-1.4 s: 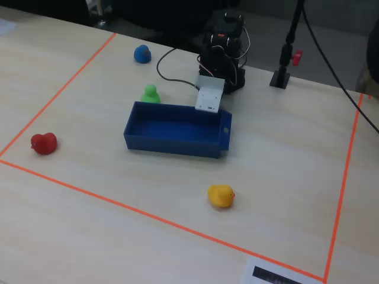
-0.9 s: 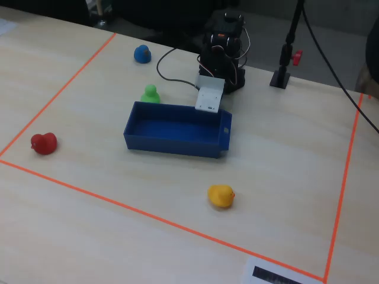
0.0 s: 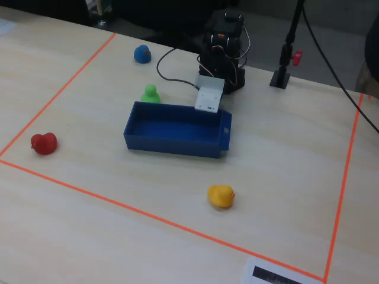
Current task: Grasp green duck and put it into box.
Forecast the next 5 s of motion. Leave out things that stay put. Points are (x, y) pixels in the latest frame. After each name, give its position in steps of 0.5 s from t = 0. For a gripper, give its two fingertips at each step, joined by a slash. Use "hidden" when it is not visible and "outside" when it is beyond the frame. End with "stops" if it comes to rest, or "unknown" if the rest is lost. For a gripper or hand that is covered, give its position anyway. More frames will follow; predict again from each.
green duck: (150, 96) (150, 96) (150, 96) (150, 96) (150, 96) (150, 96) (150, 96) (150, 96) (150, 96) (144, 94) (135, 89)
gripper: (208, 113)/(209, 113) (208, 113)/(208, 113) (208, 112)/(208, 113) (194, 78)/(195, 78) (101, 26)/(104, 36) (129, 61)/(133, 75) (142, 79)/(150, 93) (152, 86)/(163, 100) (149, 91)/(160, 104) (146, 90)/(149, 94) (128, 83)/(130, 85)

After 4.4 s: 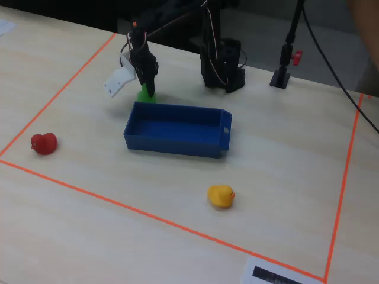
green duck: (146, 95) (137, 91) (124, 82) (149, 100) (162, 118) (159, 128) stops
gripper: (146, 91)/(150, 96) (139, 87)/(140, 89) (126, 80)/(128, 83) (160, 101)/(163, 103) (165, 112)/(168, 114) (160, 114)/(170, 121) (183, 84)/(183, 84) (206, 99)/(206, 99) (208, 112)/(208, 112) stops

